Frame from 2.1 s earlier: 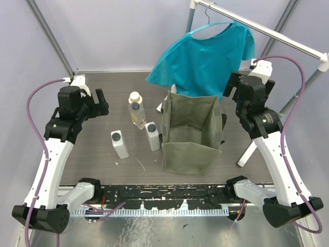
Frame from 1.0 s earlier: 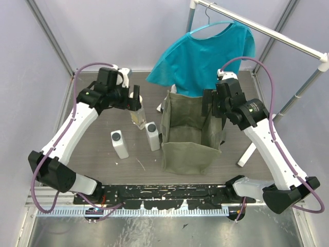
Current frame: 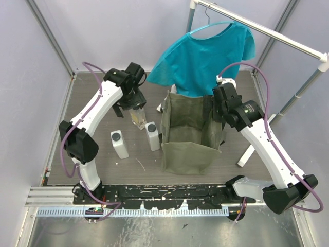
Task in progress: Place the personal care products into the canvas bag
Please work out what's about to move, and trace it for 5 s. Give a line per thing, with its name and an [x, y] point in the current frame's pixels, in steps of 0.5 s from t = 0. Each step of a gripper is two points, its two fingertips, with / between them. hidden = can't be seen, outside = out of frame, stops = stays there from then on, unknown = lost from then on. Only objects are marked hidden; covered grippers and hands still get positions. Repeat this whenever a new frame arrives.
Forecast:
clear bottle with yellow label: [137, 115] [137, 115] [137, 115] [137, 116] [136, 115] [135, 111] [137, 88] [160, 95] [187, 113] [179, 116] [183, 125]
robot's left gripper: [123, 116]/[139, 108] [130, 118]/[145, 108] [133, 115]/[146, 104] [134, 117]/[140, 112] [135, 117]/[142, 111] [130, 113]/[139, 113] [126, 87]/[135, 90] [150, 88]/[157, 94] [183, 106]/[189, 113] [176, 104]/[183, 111] [180, 117]/[186, 125]
robot's right gripper: [206, 116]/[227, 116] [207, 117]/[228, 117] [207, 117]/[228, 117] [206, 117]/[227, 116] [206, 118]/[227, 116] [206, 118]/[226, 116] [206, 117]/[226, 115] [207, 113]/[228, 112] [213, 112]/[234, 112] [216, 113]/[238, 113] [217, 113]/[239, 113]

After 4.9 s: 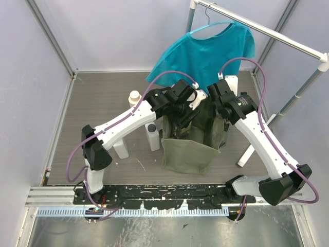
robot's left gripper: [180, 117]/[186, 124] [182, 116]/[188, 123] [183, 119]/[189, 125] [181, 122]/[188, 128] [178, 116]/[191, 126] [167, 91]/[184, 101] [117, 72]/[138, 72] [124, 95]/[141, 94] [125, 99]/[142, 99] [127, 102]/[142, 102] [129, 103]/[142, 102]
robot's right gripper: [217, 113]/[239, 113] [220, 114]/[242, 116] [220, 117]/[243, 120] [221, 118]/[243, 120] [218, 116]/[240, 118] stops

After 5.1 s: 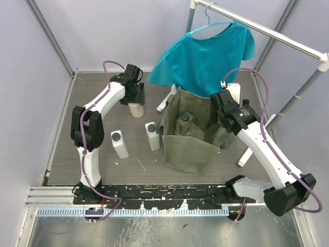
cream round bottle: [135, 105] [145, 92] [157, 88] [170, 101] [183, 118] [184, 128] hidden hidden hidden hidden hidden
robot's left gripper: [129, 104]/[141, 104] [136, 91]/[150, 91] [147, 77]/[162, 82] [167, 93]/[177, 103] [185, 114]/[193, 126] [180, 122]/[188, 135] [178, 129]/[186, 141] [174, 139]/[183, 150] [173, 143]/[182, 154] [175, 142]/[186, 155] [167, 106]/[185, 118]
robot's right gripper: [218, 118]/[240, 119] [217, 118]/[238, 119] [217, 119]/[238, 119] [216, 116]/[237, 116] [217, 117]/[239, 117] [223, 114]/[246, 117] [228, 111]/[252, 116] [229, 111]/[252, 116] [228, 112]/[252, 117] [228, 114]/[251, 118] [226, 115]/[249, 117]

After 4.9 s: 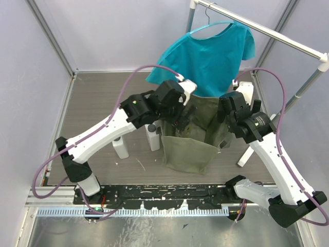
white bottle with dark cap: [119, 144] [119, 144] [119, 144] [119, 144] [120, 142] [122, 132] [151, 108] [186, 98] [200, 117] [201, 124] [196, 135]
robot's left gripper: [171, 110]/[188, 122] [109, 100]/[132, 99] [100, 134]/[120, 128] [108, 142]/[126, 136] [115, 144]/[124, 142] [118, 134]/[128, 132] [128, 88]/[139, 89] [176, 93]/[184, 100] [195, 113]/[201, 121] [194, 119]/[199, 129] [190, 131]/[194, 140]
robot's right gripper: [226, 115]/[249, 118] [222, 113]/[244, 114] [219, 112]/[241, 113] [219, 112]/[241, 113] [220, 114]/[242, 114] [221, 113]/[243, 114] [220, 113]/[243, 114] [226, 109]/[249, 112] [230, 99]/[254, 104] [232, 99]/[256, 104] [237, 99]/[261, 107]

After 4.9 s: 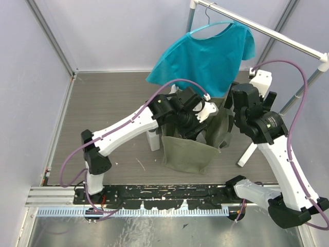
white bottle with dark cap: [196, 135] hidden hidden hidden hidden [196, 149] stops
robot's left gripper: [189, 130]/[194, 139] [189, 138]/[193, 147] [189, 142]/[192, 151] [187, 145]/[190, 156] [187, 144]/[193, 161] [188, 103]/[201, 116] [134, 96]/[154, 90] [131, 112]/[150, 105] [137, 122]/[154, 117] [141, 133]/[158, 129] [147, 138]/[157, 135]
robot's right gripper: [236, 99]/[260, 106] [245, 102]/[268, 112] [242, 102]/[265, 112] [241, 103]/[264, 112] [240, 103]/[263, 112] [237, 103]/[260, 110] [233, 102]/[256, 109] [232, 103]/[255, 110] stops

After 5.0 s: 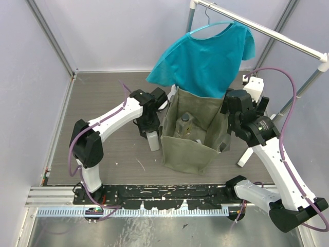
white bottle with dark cap: [152, 136] [152, 131] [145, 112] [142, 94] [184, 98] [197, 115] [202, 122] [200, 122] [198, 124] [196, 128] [196, 129]
robot's left gripper: [147, 138]/[157, 135] [148, 131]/[158, 131] [130, 106]/[141, 109] [133, 93]/[142, 99] [175, 96]/[181, 103] [187, 109]/[193, 115] [197, 117]/[202, 124] [194, 116]/[200, 124] [193, 117]/[199, 125] [191, 122]/[196, 130] [190, 119]/[200, 133]
robot's right gripper: [231, 104]/[254, 110] [231, 104]/[254, 110] [228, 104]/[251, 109] [228, 104]/[250, 109] [231, 94]/[255, 101] [219, 116]/[241, 119] [228, 120]/[251, 123] [228, 120]/[251, 123] [229, 121]/[252, 125] stops

